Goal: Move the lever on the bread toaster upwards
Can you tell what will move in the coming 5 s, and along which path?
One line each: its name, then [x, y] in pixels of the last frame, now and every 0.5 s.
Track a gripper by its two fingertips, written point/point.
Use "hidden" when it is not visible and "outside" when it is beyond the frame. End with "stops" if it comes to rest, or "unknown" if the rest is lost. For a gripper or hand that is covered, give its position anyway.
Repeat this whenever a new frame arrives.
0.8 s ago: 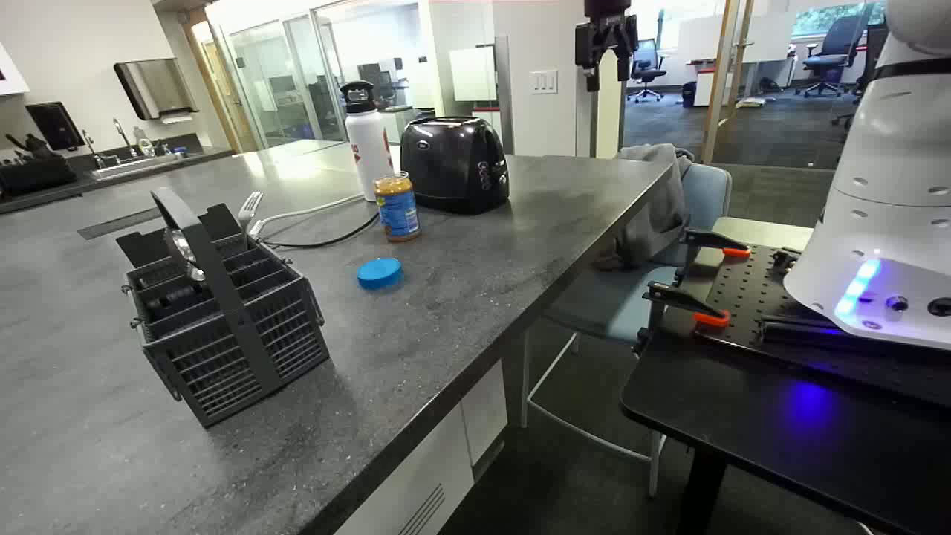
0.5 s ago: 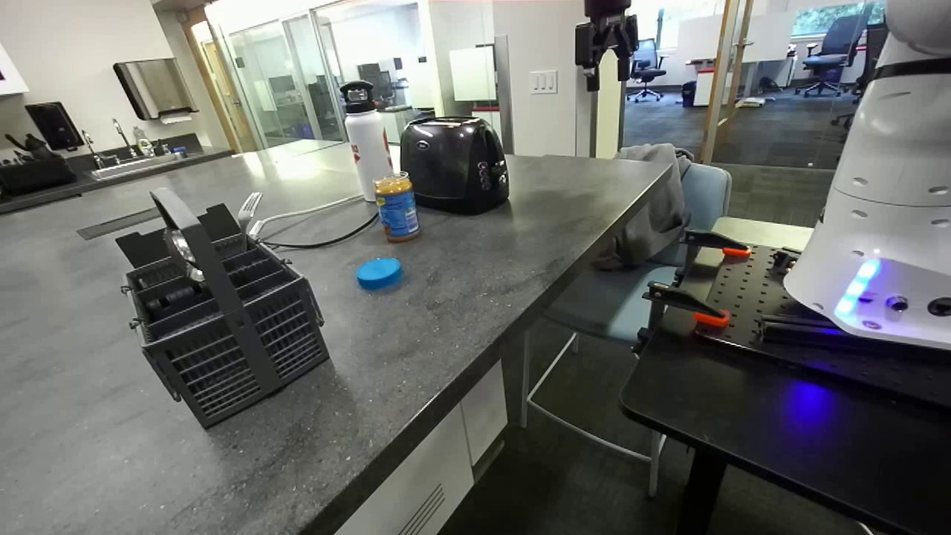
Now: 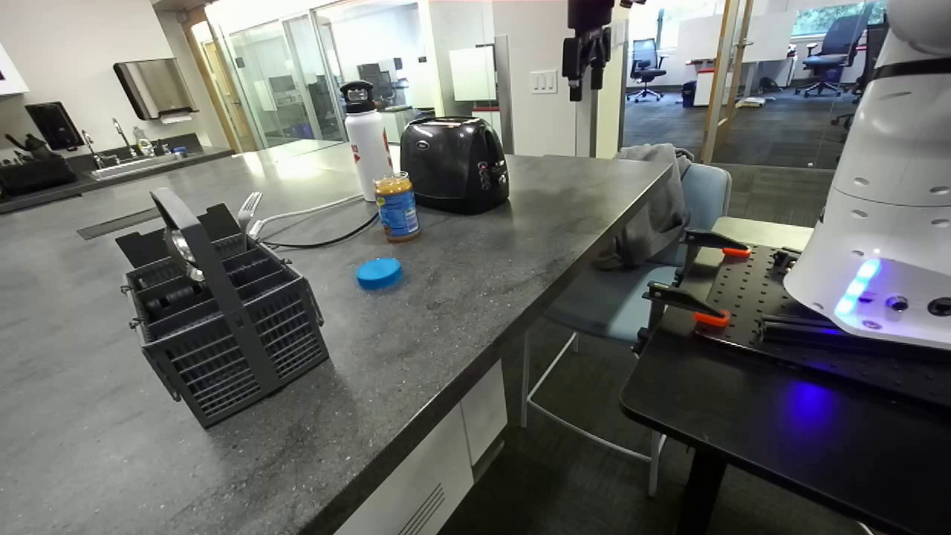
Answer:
gripper: [595, 90]/[576, 101] [553, 135]/[547, 147] [546, 142]/[540, 155] [534, 161]/[532, 166] [526, 169]/[526, 169] [523, 174]/[523, 174] [523, 174]/[523, 174] [523, 175]/[523, 175] [520, 174]/[520, 174] [514, 175]/[514, 175] [511, 179]/[511, 179]

